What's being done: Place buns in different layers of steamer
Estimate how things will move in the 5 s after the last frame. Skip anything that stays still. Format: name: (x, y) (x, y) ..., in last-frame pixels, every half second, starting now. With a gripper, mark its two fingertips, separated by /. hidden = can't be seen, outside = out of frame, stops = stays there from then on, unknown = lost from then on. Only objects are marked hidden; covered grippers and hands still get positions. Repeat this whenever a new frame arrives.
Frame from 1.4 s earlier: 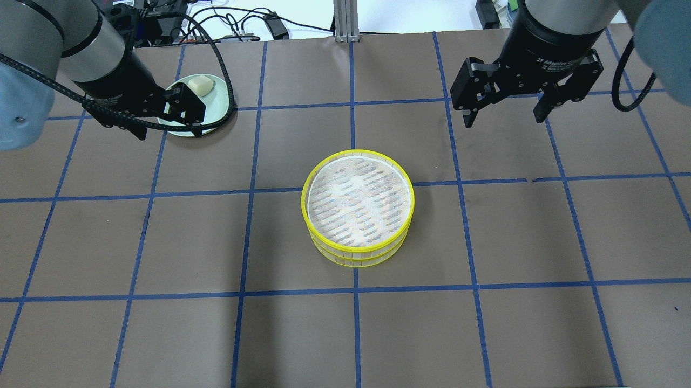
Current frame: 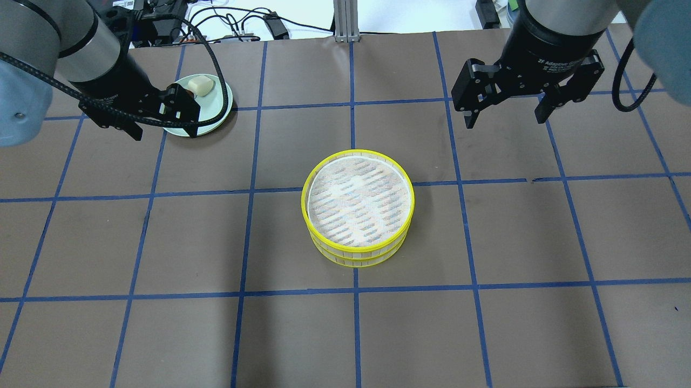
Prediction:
white bun: (201, 85) (201, 85) (201, 85) (201, 85) (201, 85) (201, 85) (201, 85) (201, 85) (204, 86) (197, 75) (187, 72)
robot's left gripper: (145, 136)/(195, 133) (153, 108)/(198, 112) (154, 83)/(192, 97) (156, 71)/(189, 88) (171, 66)/(201, 84) (185, 71)/(211, 91) (187, 76)/(212, 96) (189, 79)/(212, 98) (198, 85)/(202, 89) (190, 75)/(192, 76) (179, 66)/(181, 67)
robot's right gripper: (469, 122)/(534, 118) (470, 122)/(534, 118) (470, 123)/(535, 119) (470, 123)/(534, 119) (469, 123)/(534, 119) (469, 123)/(534, 119) (469, 123)/(534, 119) (469, 123)/(534, 119) (469, 123)/(534, 119) (466, 122)/(531, 118) (423, 155)/(476, 149)

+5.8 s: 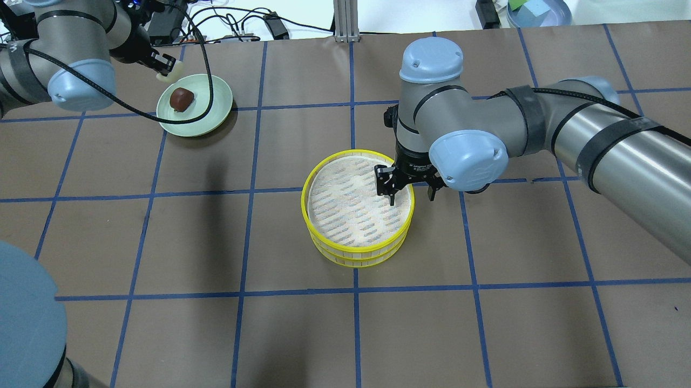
white bun: (171, 70) (166, 87) (166, 102) (202, 120) (267, 145) (323, 180) (340, 195) (343, 229) (373, 233) (370, 234) hidden
yellow-rimmed steamer tray: (357, 204) (357, 204) (362, 198) (403, 180) (466, 159) (479, 165) (491, 169) (498, 171) (496, 172) (441, 164) (381, 180)
robot's left gripper: (164, 71)/(167, 72) (157, 87)/(159, 88) (151, 105)/(153, 105) (187, 110)/(190, 110) (265, 142)/(268, 142) (321, 177)/(324, 176) (339, 192)/(343, 191) (320, 193)/(354, 186) (274, 171)/(316, 160) (212, 145)/(253, 138) (159, 128)/(199, 129)
robot's right gripper: (392, 200)/(430, 196) (400, 203)/(422, 202) (413, 196)/(416, 196) (462, 170)/(466, 170) (539, 155)/(545, 155) (551, 159)/(557, 159) (563, 160)/(568, 160) (572, 160)/(577, 160) (568, 161)/(574, 161) (511, 162)/(517, 163) (438, 176)/(443, 176)

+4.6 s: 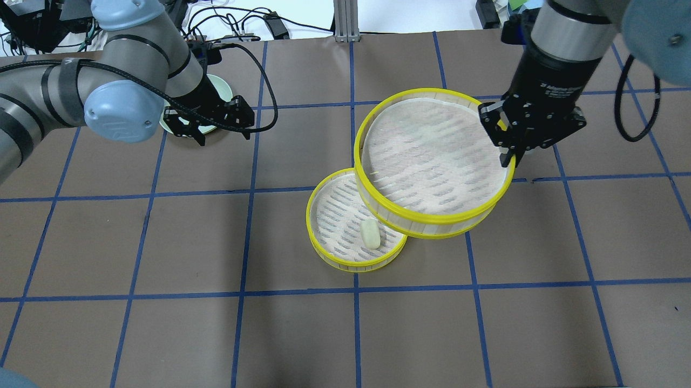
brown bun: hidden (181, 99) (181, 99) (181, 99) (181, 99) (181, 99) (182, 99) (182, 94) (181, 85) (193, 82) (219, 95)
yellow-rimmed steamer tray: (434, 163) (375, 182) (365, 192) (361, 202) (358, 207) stops
robot's left gripper: (206, 142)/(247, 136) (155, 127)/(194, 129) (138, 109)/(174, 116) (147, 93)/(180, 106) (159, 85)/(188, 99) (169, 93)/(196, 106) (177, 98)/(196, 107) (180, 96)/(186, 100) (180, 90)/(186, 92) (195, 86)/(200, 86) (215, 96)/(221, 96)
robot's right gripper: (503, 163)/(508, 163) (434, 179)/(438, 179) (419, 192)/(423, 192) (414, 197)/(418, 196) (412, 201)/(416, 201) (411, 203)/(415, 202) (411, 203)/(415, 203) (410, 204)/(418, 204) (396, 187)/(437, 183) (430, 145)/(486, 143) (462, 127)/(527, 127)

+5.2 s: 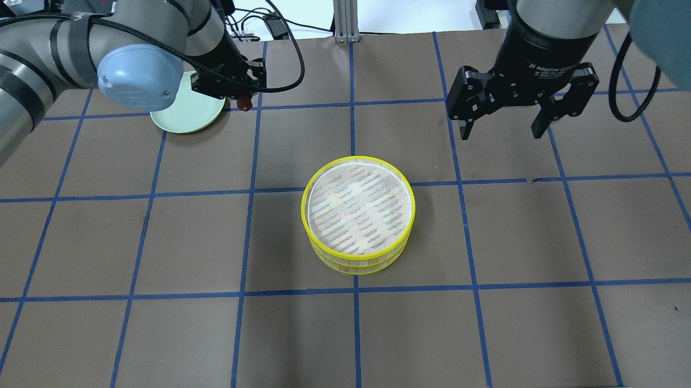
brown bun: (244, 102) (305, 145) (341, 178) (348, 189) (370, 211) (381, 220) stops
robot's left gripper: (244, 103)/(250, 102) (306, 147)/(311, 145) (339, 181)/(344, 179) (336, 196)/(353, 190) (320, 194)/(362, 177) (290, 171)/(335, 155) (229, 134)/(276, 126) (180, 121)/(231, 119) (162, 115)/(215, 115) (138, 117)/(195, 115) (114, 118)/(173, 115)
robot's right gripper: (465, 134)/(531, 133) (467, 144)/(533, 142) (467, 145)/(533, 142) (465, 133)/(527, 130) (461, 120)/(523, 118) (462, 121)/(525, 118) stops

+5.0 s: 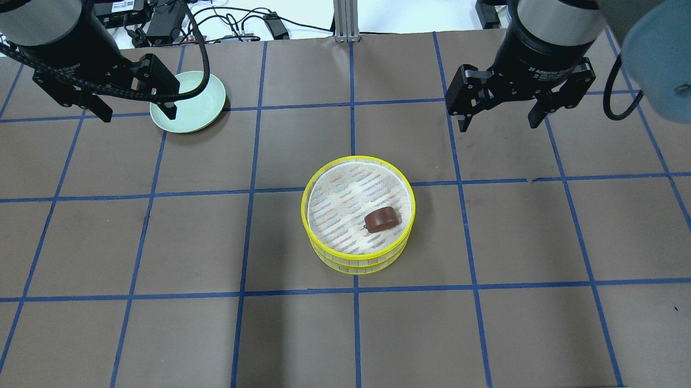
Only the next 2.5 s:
robot's left gripper: (115, 118)/(174, 115) (112, 119)/(171, 119) (112, 123)/(171, 126) (111, 128)/(170, 130) stops

